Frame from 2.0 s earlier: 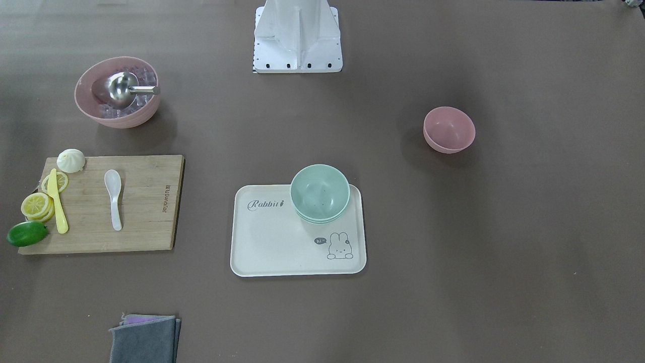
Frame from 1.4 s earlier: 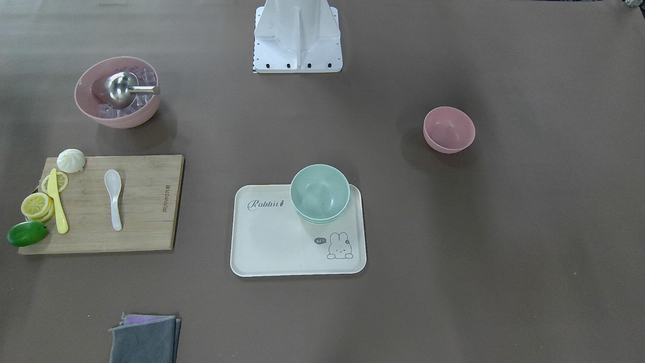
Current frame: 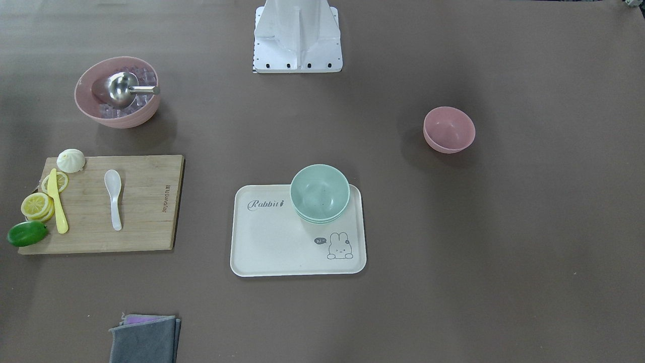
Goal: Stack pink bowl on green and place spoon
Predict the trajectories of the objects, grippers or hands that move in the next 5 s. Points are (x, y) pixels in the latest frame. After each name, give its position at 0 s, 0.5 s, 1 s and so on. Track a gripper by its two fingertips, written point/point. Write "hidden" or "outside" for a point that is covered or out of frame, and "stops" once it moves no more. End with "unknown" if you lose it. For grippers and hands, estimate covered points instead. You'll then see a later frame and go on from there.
robot's left gripper: outside outside outside outside outside outside outside/(641, 123) (551, 131)/(521, 132) (493, 129)/(465, 131) (485, 126)/(457, 128) (480, 129)/(460, 130)

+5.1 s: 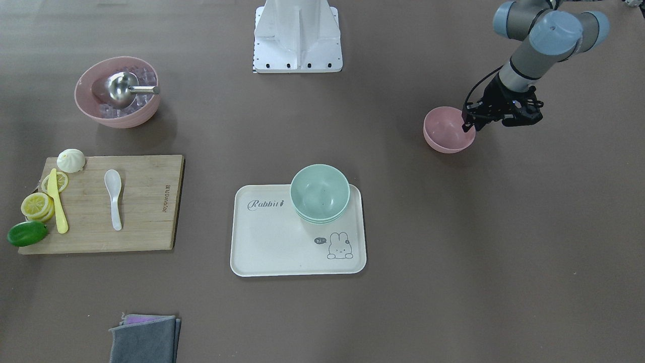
small pink bowl: (448, 130) (447, 126) (440, 128) (425, 142) (411, 152) (410, 155) (410, 157) (411, 160) (394, 162) (369, 165) (345, 168)
white spoon: (114, 197) (114, 197) (114, 197) (114, 197) (114, 197) (114, 197) (114, 197) (114, 197) (112, 200) (110, 205) (108, 210)
robot's left gripper: (478, 129)/(461, 131) (467, 128)/(466, 128) (471, 117)/(470, 117) (456, 137)/(455, 137) (438, 149)/(437, 149) (437, 152)/(435, 152) (437, 154)/(436, 154) (438, 156)/(437, 156) (435, 157)/(434, 157) (406, 168)/(405, 168) (370, 170)/(369, 171)
robot's right gripper: outside outside outside (57, 194)/(11, 202) (107, 209)/(66, 220) (131, 206)/(93, 216) (131, 207)/(99, 215) (128, 208)/(111, 213) (125, 209)/(119, 211) (118, 216)/(110, 218) (117, 222)/(110, 223)

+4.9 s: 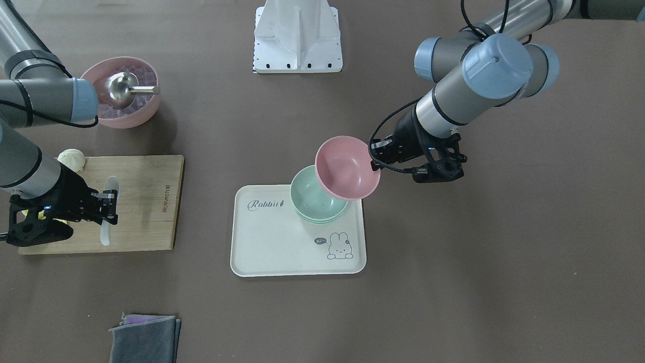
small pink bowl: (348, 167) (332, 174) (326, 177) (323, 185) (321, 190) stops
white spoon: (108, 210) (107, 211) (107, 212) (107, 212) (132, 210) (206, 200) (267, 195) (294, 196) (317, 199) (319, 206) (319, 206)
robot's left gripper: (375, 168)/(373, 168) (357, 176)/(355, 176) (347, 178)/(346, 178) (346, 183)/(344, 183) (368, 184)/(336, 184) (439, 205)/(405, 206) (514, 208)/(481, 205) (521, 209)/(488, 206) (522, 210)/(489, 208) (524, 211)/(491, 209) outside/(610, 213)
robot's right gripper: (117, 221)/(110, 223) (116, 223)/(109, 224) (116, 224)/(108, 225) (115, 224)/(108, 225) (126, 226)/(118, 227) (211, 209)/(203, 209) (274, 208)/(267, 209) (307, 203)/(300, 204) (322, 205)/(315, 206) (335, 198)/(301, 205) (265, 190)/(222, 196)

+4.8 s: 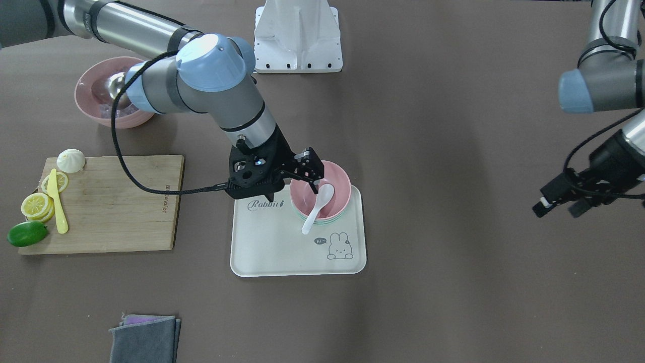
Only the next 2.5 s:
robot's left gripper: (570, 214)/(537, 213) outside outside outside outside outside
robot's right gripper: (317, 194)/(276, 201) (175, 191)/(128, 195) outside outside outside outside

